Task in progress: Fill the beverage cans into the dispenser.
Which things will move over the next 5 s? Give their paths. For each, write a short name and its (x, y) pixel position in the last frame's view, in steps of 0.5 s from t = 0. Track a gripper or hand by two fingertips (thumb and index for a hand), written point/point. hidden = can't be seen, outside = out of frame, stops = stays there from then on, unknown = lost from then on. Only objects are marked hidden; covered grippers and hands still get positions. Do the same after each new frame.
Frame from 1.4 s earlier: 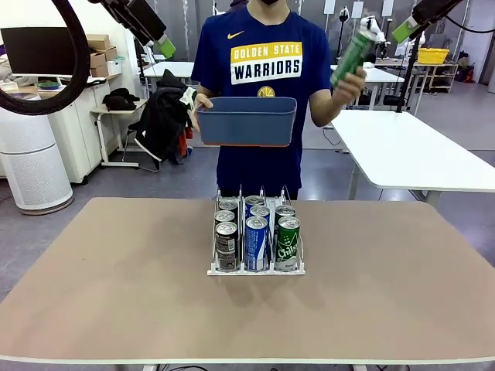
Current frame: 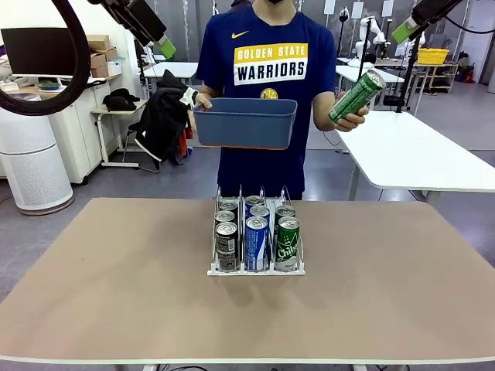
robot's right gripper: (408, 37)/(396, 40) (408, 37)/(396, 40) (401, 52)/(388, 54) (398, 68)/(386, 69) (397, 73)/(384, 73) (393, 78)/(380, 78) (385, 84)/(372, 83) (379, 90)/(366, 90) (376, 95)/(363, 94) (374, 94)/(361, 93) (369, 97)/(359, 96)

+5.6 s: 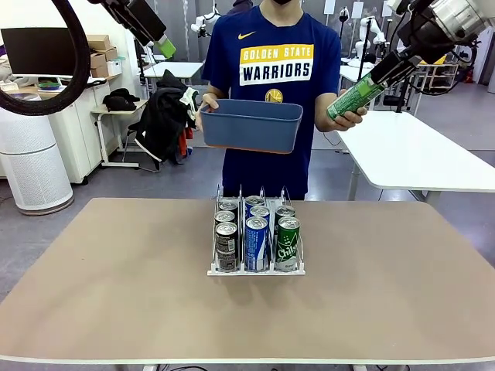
green soda can: (357, 96) (356, 96) (355, 96) (354, 98) (354, 99) (354, 99) (373, 105) (386, 125) (392, 154) (395, 172) (373, 194)
blue plastic bin: (251, 126) (249, 126) (248, 127) (246, 126) (244, 130) (249, 126) (258, 121) (262, 119) stops
hand on the left: (217, 107)/(201, 128) (216, 107)/(200, 128) (215, 107)/(199, 128) (212, 107)/(197, 128) (207, 111)/(193, 134) (212, 109)/(200, 134) (220, 105)/(211, 131) (225, 103)/(216, 130) stops
hand on the right: (343, 90)/(357, 111) (342, 90)/(357, 112) (341, 89)/(357, 113) (348, 81)/(371, 123) (350, 97)/(380, 137) (312, 108)/(311, 146) (306, 102)/(305, 136) (307, 99)/(309, 131) (308, 100)/(311, 132) stops
robot's right gripper: (369, 95)/(361, 93) (367, 95)/(359, 94) (368, 95)/(360, 94) (367, 96)/(359, 95) (367, 96)/(359, 95) (367, 96)/(359, 95) (384, 95)/(375, 95) (415, 134)/(403, 136) (411, 170)/(398, 173) (411, 166)/(398, 169) (389, 189)/(370, 190)

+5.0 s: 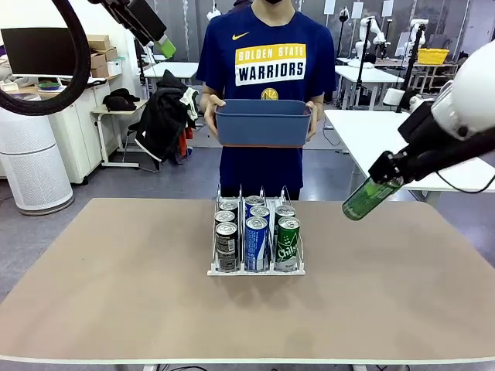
green soda can: (373, 194) (362, 209) (352, 212) (338, 218) (315, 234) (311, 241) (305, 239) (297, 235) (293, 236) (290, 241) (288, 244)
green soda can: (288, 244) (288, 244) (288, 244) (288, 244) (288, 244) (287, 244) (285, 240) (282, 233) stops
green soda can: (284, 230) (284, 230) (284, 230) (284, 230) (284, 230) (284, 229) (283, 226) (283, 221) stops
robot's right gripper: (389, 189)/(370, 190) (378, 203)/(356, 205) (377, 205)/(355, 208) (352, 212)/(329, 211) (329, 228)/(307, 228) (325, 239)/(304, 240) (317, 234)/(297, 235) (308, 226)/(289, 226) (303, 232)/(284, 233) (303, 237)/(282, 239) (305, 229)/(277, 232)

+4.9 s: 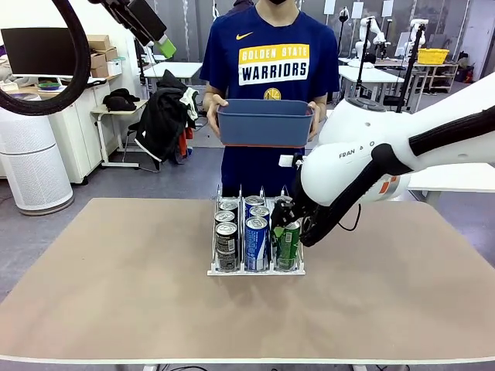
robot's right gripper: (305, 230)/(277, 233) (309, 216)/(277, 221) (308, 220)/(277, 225) (309, 206)/(282, 214) (336, 141)/(314, 146) (352, 84)/(328, 83) (365, 47)/(338, 43) (369, 40)/(341, 35) (370, 38)/(342, 34) (381, 25)/(356, 16) (384, 23)/(362, 14)

